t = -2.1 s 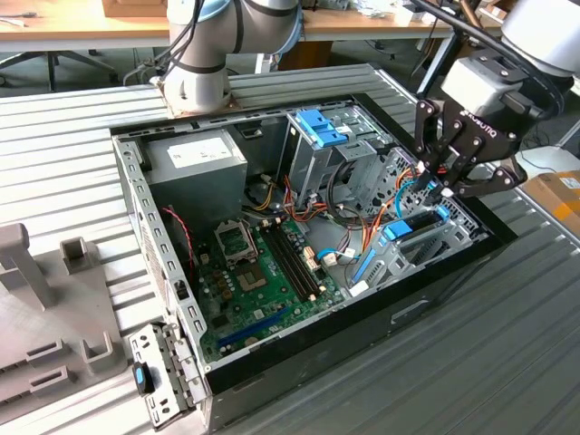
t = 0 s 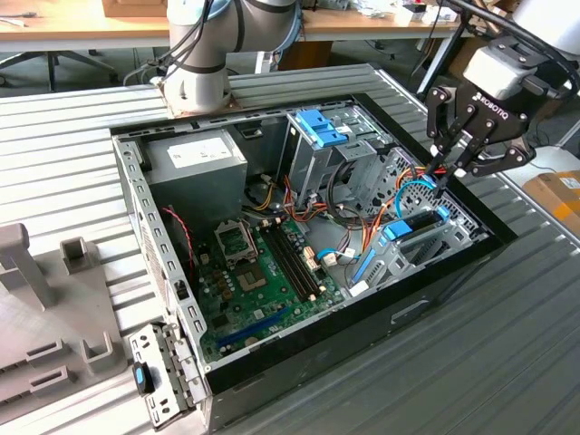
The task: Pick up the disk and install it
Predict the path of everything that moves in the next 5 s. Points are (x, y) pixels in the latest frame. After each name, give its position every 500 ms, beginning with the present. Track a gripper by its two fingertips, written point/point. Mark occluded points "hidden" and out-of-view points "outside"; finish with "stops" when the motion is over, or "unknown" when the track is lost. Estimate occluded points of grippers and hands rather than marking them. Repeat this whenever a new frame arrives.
gripper: (433, 171)/(445, 181) (433, 170)/(444, 180) (433, 168)/(445, 178) (434, 166)/(445, 175) (436, 164)/(448, 173) (440, 162)/(452, 171) (443, 160)/(456, 169) (443, 160)/(456, 169) (443, 162)/(455, 169) (443, 163)/(456, 170) (448, 162)/(461, 168)

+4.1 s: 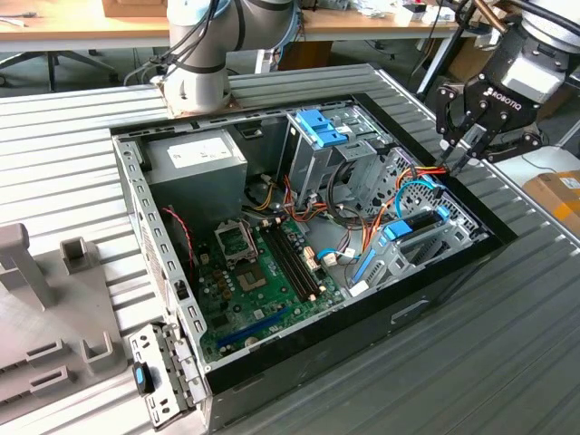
gripper: (442, 162)/(455, 169) (443, 163)/(456, 170) (449, 161)/(462, 167) (450, 159)/(463, 165) (450, 159)/(463, 165) (451, 159)/(464, 163) (451, 156)/(464, 161) stops

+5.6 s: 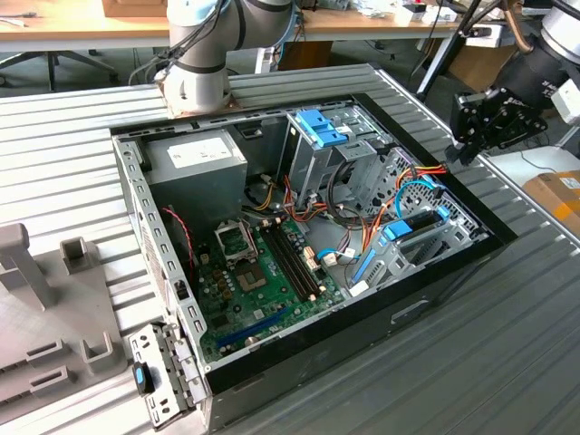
gripper: (453, 155)/(465, 157) (455, 159)/(467, 161) (454, 160)/(465, 162) (450, 164)/(461, 166) (450, 164)/(461, 166) (448, 163)/(459, 165) (446, 165)/(457, 166) (445, 166)/(456, 167) stops

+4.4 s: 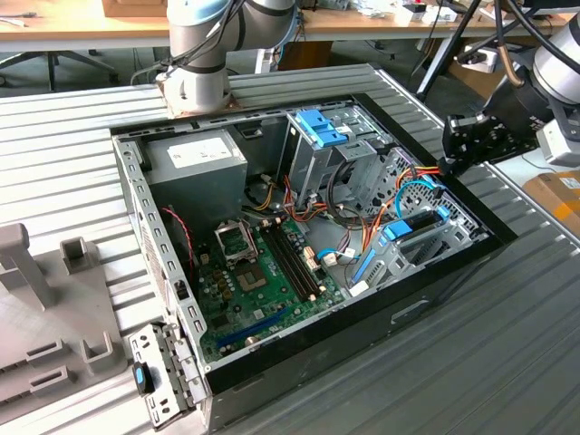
gripper: (445, 166)/(456, 168) (448, 167)/(453, 167) (448, 167)/(452, 167) (448, 167)/(452, 167) (449, 166)/(453, 166) (449, 166)/(453, 166) (449, 165)/(453, 166) (448, 165)/(452, 166) (449, 162)/(454, 162) (453, 157)/(457, 158) (456, 153)/(461, 153)

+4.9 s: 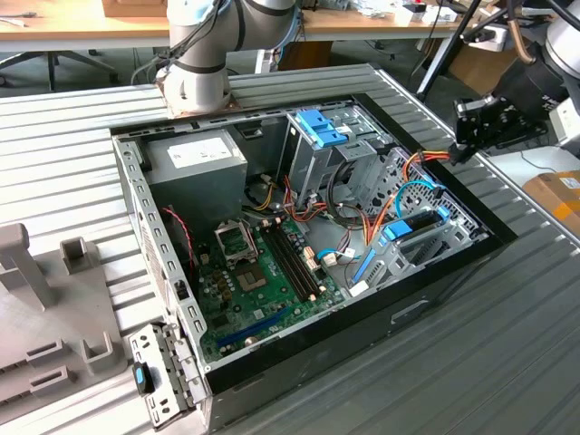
multicolored SATA power cable: (407, 168) (407, 168) (408, 168) (408, 168) (408, 168) (407, 169) (397, 172) (388, 176) (382, 179) stops
gripper: (456, 153)/(461, 154) (457, 153)/(462, 153) (459, 153)/(464, 154) (460, 154)/(465, 155) (460, 156)/(464, 157) (456, 157)/(460, 158) (444, 161)/(449, 162) (431, 166)/(436, 167) (425, 168)/(430, 169) stops

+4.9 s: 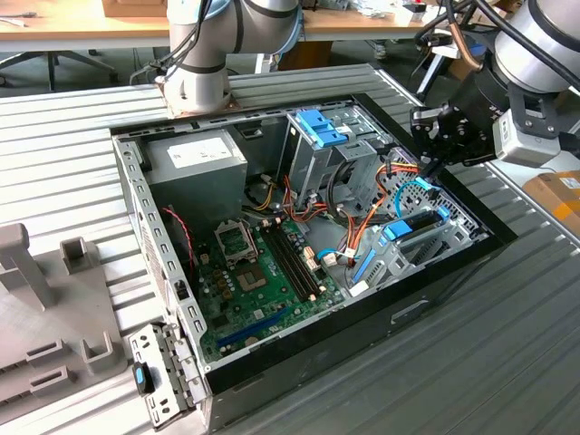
multicolored SATA power cable: (382, 179) (382, 177) (387, 175) (393, 173) (396, 173) (401, 173) (403, 173) (406, 172) (408, 170) (414, 170) (418, 171)
gripper: (425, 168)/(430, 169) (426, 167)/(431, 168) (432, 164)/(437, 166) (439, 162)/(444, 163) (444, 164)/(449, 166) (446, 166)/(451, 168) (449, 167)/(454, 169) (450, 166)/(455, 168) (454, 162)/(459, 164) (459, 163)/(464, 165) (464, 166)/(469, 168)

